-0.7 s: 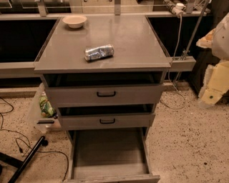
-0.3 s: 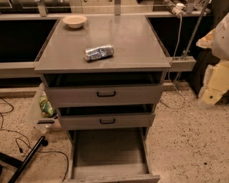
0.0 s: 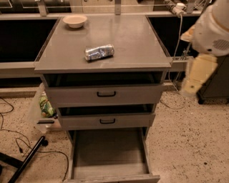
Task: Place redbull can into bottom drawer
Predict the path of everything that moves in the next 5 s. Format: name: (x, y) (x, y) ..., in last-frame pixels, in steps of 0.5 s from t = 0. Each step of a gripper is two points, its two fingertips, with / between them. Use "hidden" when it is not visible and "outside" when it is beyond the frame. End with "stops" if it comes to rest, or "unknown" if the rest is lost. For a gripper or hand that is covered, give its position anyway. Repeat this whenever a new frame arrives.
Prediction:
gripper with yellow fingers: (185, 95)/(181, 38) (162, 75)/(160, 26) (151, 67)/(151, 22) (143, 65)/(142, 21) (126, 61)/(123, 21) (122, 61)/(119, 20) (113, 61)/(109, 24) (108, 63)/(104, 29) (107, 60)/(103, 34) (105, 55)/(103, 41) (105, 53)/(103, 43)

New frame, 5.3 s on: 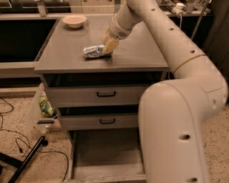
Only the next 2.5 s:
silver and blue Red Bull can: (98, 51) (109, 38) (107, 28) (129, 101) hidden hidden
gripper with yellow fingers: (105, 53)/(103, 43) (112, 37)/(111, 27) (108, 26)/(109, 16) (104, 39)/(104, 32) (108, 53)/(108, 48) (113, 62)/(113, 57)

